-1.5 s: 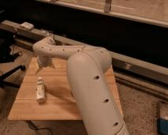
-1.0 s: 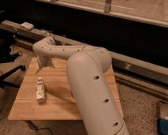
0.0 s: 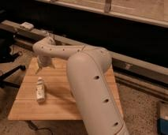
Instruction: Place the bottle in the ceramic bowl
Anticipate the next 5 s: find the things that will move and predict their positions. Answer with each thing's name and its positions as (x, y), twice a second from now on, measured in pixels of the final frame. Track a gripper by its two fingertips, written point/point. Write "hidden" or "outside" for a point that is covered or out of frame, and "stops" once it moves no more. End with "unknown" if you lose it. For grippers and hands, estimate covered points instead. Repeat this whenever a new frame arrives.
robot's right gripper: (37, 74)/(53, 69) (37, 74)/(53, 69) (37, 74)/(53, 69) (37, 75)/(53, 69) (31, 81)/(48, 74) (34, 86)/(50, 79) (30, 91)/(47, 83) (29, 93)/(45, 85) (29, 95)/(45, 86) (34, 93)/(42, 88) (38, 88)/(39, 88)

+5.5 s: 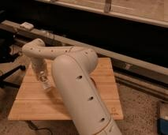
small white bottle: (45, 80) (54, 75) (62, 73) (70, 74) (74, 75) (77, 77) (79, 77) (80, 80) (83, 84) stops
robot's right gripper: (43, 79)/(44, 78) (52, 74)/(53, 73) (61, 72)/(62, 72) (69, 72)/(70, 72) (74, 74)/(75, 73) (77, 76)/(79, 75) (73, 77)/(84, 75) (70, 76)/(86, 74) (69, 75)/(85, 73) stops

